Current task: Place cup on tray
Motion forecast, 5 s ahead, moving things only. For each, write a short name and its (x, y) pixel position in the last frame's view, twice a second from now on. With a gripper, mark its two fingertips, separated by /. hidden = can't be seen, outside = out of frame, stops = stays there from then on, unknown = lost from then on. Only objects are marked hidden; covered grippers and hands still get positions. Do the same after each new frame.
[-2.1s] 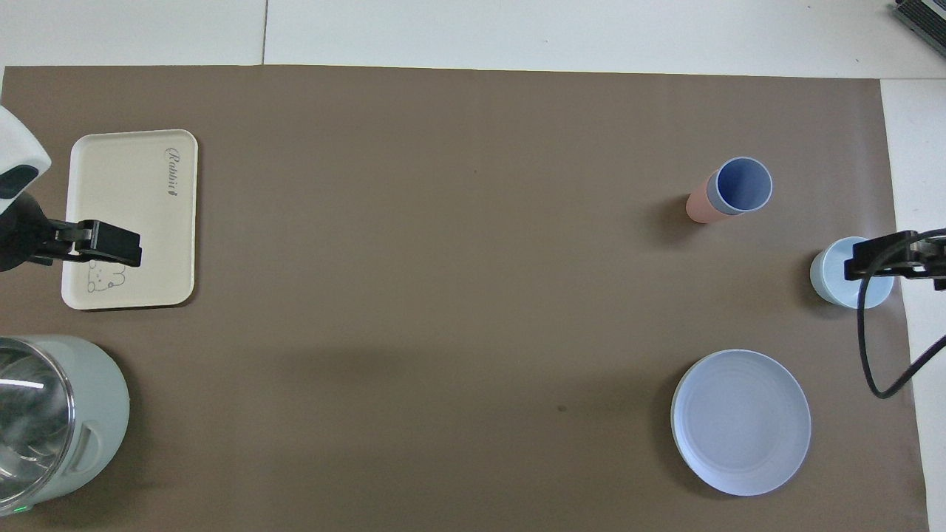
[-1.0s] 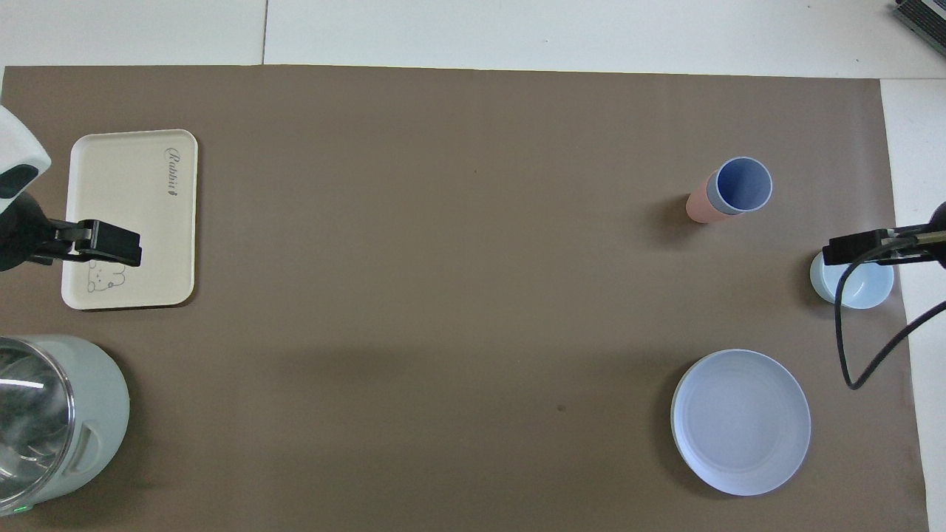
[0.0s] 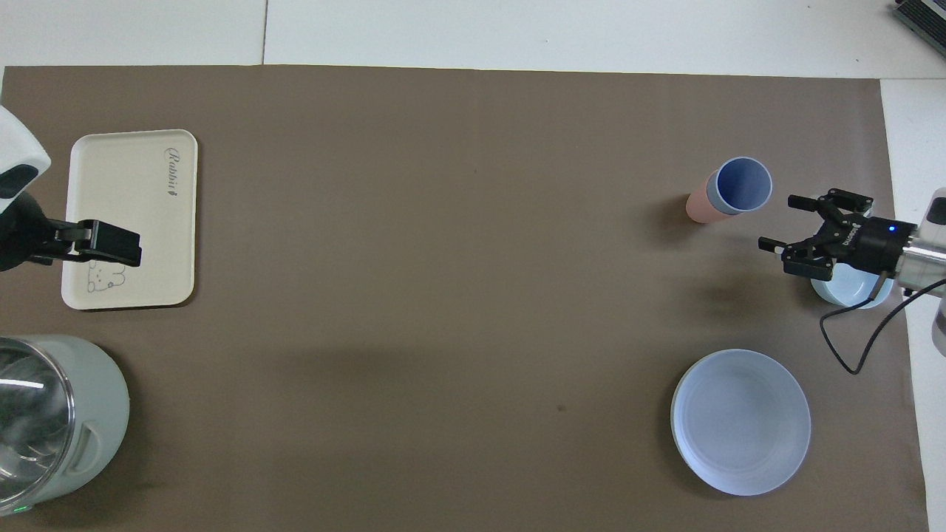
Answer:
blue ribbed cup: (733, 189) (733, 189) (730, 188) (729, 188) (732, 185) (736, 183) (738, 181) (643, 206) (587, 241) (549, 260) (550, 259)
pink cup: (720, 198) (720, 198) (718, 197) (717, 197) (723, 197) (731, 197) (735, 197) (655, 224) (610, 258) (575, 275) (576, 273)
robot's left gripper: (131, 257)/(48, 256) (131, 257)/(48, 256) (131, 257)/(48, 256) (131, 257)/(48, 256) (131, 257)/(48, 256) (132, 257)/(49, 256) (156, 262)/(73, 257) (207, 262)/(135, 267) (322, 187)/(288, 223) (424, 197)/(396, 229) (485, 232)/(460, 256)
robot's right gripper: (788, 202)/(761, 241) (756, 185)/(730, 224) (742, 178)/(715, 216) (731, 176)/(704, 213) (721, 174)/(697, 208) (740, 162)/(715, 199) (753, 175)/(722, 216) (654, 194)/(623, 246) (599, 231)/(566, 288) (578, 242)/(545, 299) (580, 240)/(548, 297)

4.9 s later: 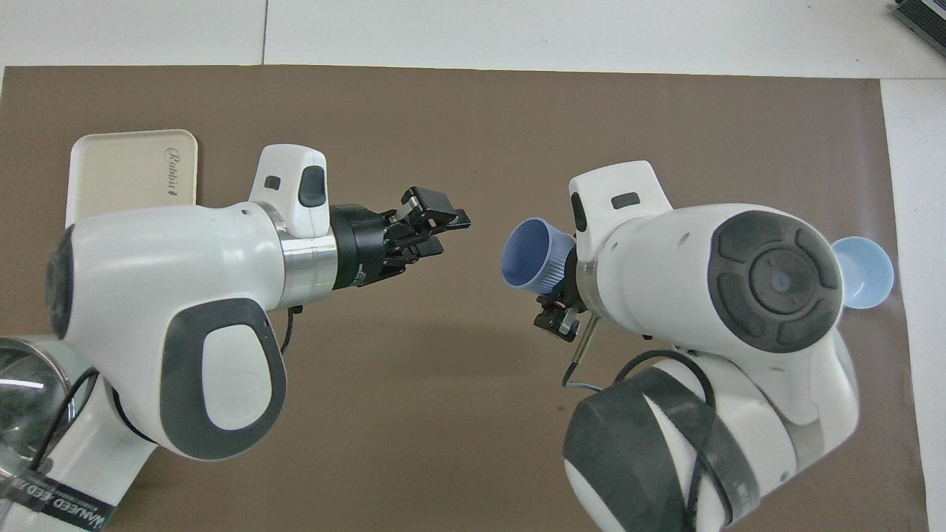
blue ribbed cup: (550, 259) (550, 259) (550, 258) (525, 241) (382, 182) (208, 168) (86, 157) (82, 166) (86, 173) (89, 179) (94, 183)
pink cup: (576, 273) (576, 273) (578, 273) (578, 273) (589, 259) (652, 207) (699, 185) (700, 186) (712, 200) (718, 206) (720, 207)
robot's left gripper: (483, 231)/(458, 255) (505, 242)/(482, 263) (513, 263)/(511, 265) (483, 240)/(480, 242) (316, 179)/(312, 181) (101, 147)/(97, 148) (29, 157)/(26, 157) (43, 163)/(40, 164) (48, 171)/(46, 172) (51, 179)/(48, 180) (54, 181)/(52, 182)
robot's right gripper: (580, 240)/(547, 297) (581, 240)/(548, 297) (581, 240)/(548, 297) (580, 240)/(548, 296) (607, 224)/(571, 279) (687, 159)/(649, 205) (726, 159)/(700, 202) (708, 167)/(687, 208) (721, 180)/(703, 220) (725, 186)/(707, 226) (739, 174)/(717, 221)

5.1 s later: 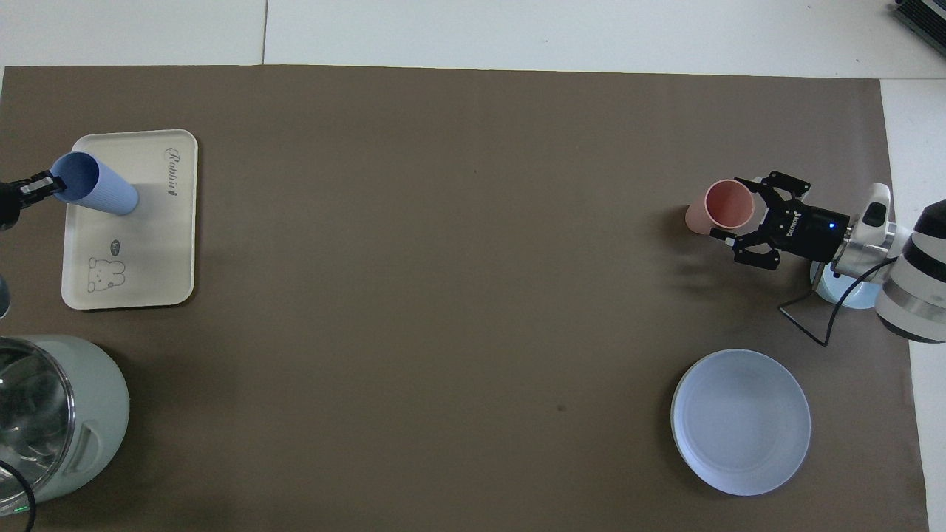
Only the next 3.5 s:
robot's left gripper: (54, 181)/(51, 182) (61, 173)/(44, 181) (57, 157)/(21, 172) (46, 132)/(8, 151) (88, 136)/(35, 151) (110, 195)/(46, 200) (85, 247)/(35, 250) (90, 253)/(25, 253)
robot's right gripper: (744, 170)/(722, 218) (810, 190)/(786, 237) (796, 212)/(751, 252) (758, 244)/(691, 251) (911, 264)/(826, 253) (940, 278)/(854, 271) stops

